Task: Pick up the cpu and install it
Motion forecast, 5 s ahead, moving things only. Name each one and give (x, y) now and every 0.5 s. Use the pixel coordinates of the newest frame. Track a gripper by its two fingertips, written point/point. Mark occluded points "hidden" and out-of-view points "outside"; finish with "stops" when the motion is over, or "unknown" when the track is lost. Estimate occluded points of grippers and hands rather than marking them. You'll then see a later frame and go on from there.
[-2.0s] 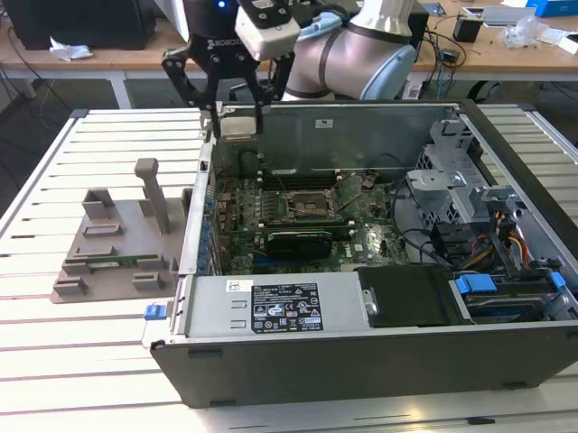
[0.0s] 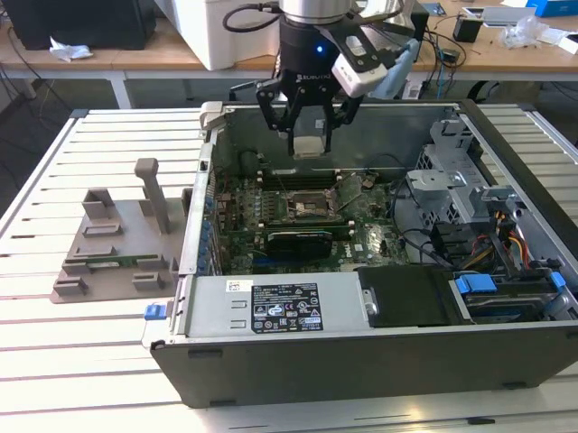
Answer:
silver square CPU: (309, 146) (311, 153) (313, 159) (315, 166) (316, 170) stops
gripper: (323, 150)/(292, 153) (327, 157)/(297, 159) (328, 163)/(300, 165) (329, 169)/(301, 171) (330, 174)/(302, 176) (330, 174)/(302, 176) (330, 174)/(302, 176) (330, 176)/(302, 175) stops

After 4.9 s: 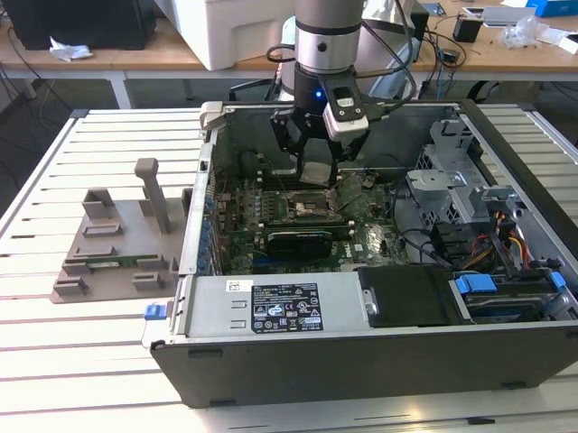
gripper: (330, 179)/(302, 174) (329, 180)/(302, 174) (329, 181)/(303, 173) (328, 182)/(303, 172) (327, 183)/(304, 172) (327, 183)/(304, 171) (326, 184)/(305, 171) (325, 185)/(305, 171) stops

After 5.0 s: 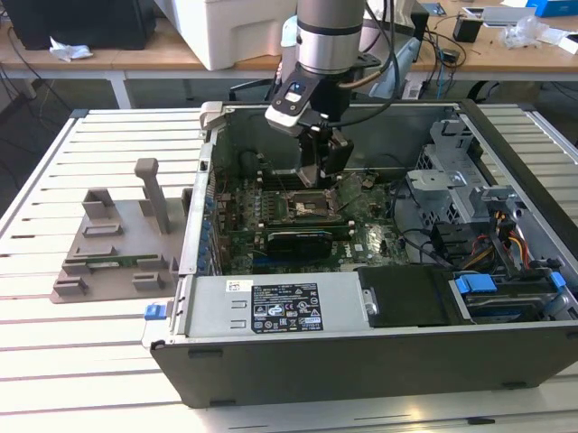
gripper: (321, 186)/(308, 170) (320, 187)/(308, 170) (318, 187)/(309, 169) (317, 187)/(310, 169) (316, 187)/(311, 169) (315, 191)/(310, 173) stops

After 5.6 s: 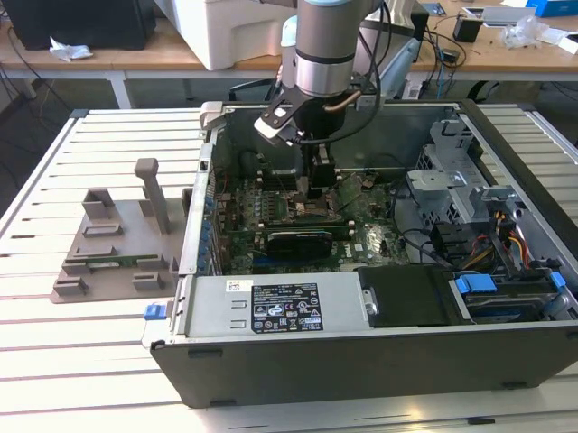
silver square CPU: (312, 187) (311, 190) (311, 193) (311, 197) (311, 200) stops
gripper: (313, 197)/(308, 179) (312, 201)/(308, 183) (312, 205)/(308, 188) (311, 208)/(308, 192) (311, 212)/(307, 195) stops

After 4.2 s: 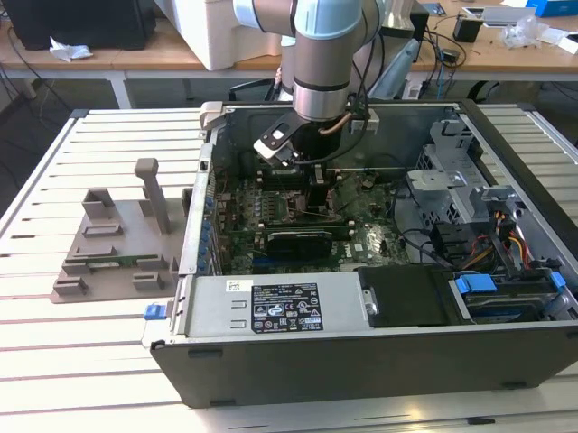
gripper: (310, 216)/(307, 199) (310, 216)/(306, 197) (311, 213)/(307, 194) (310, 214)/(306, 195) (310, 213)/(306, 194) (310, 210)/(306, 190) (310, 200)/(307, 186) (310, 181)/(310, 181) (311, 170)/(311, 170) (312, 159)/(312, 159) (312, 153)/(312, 153)

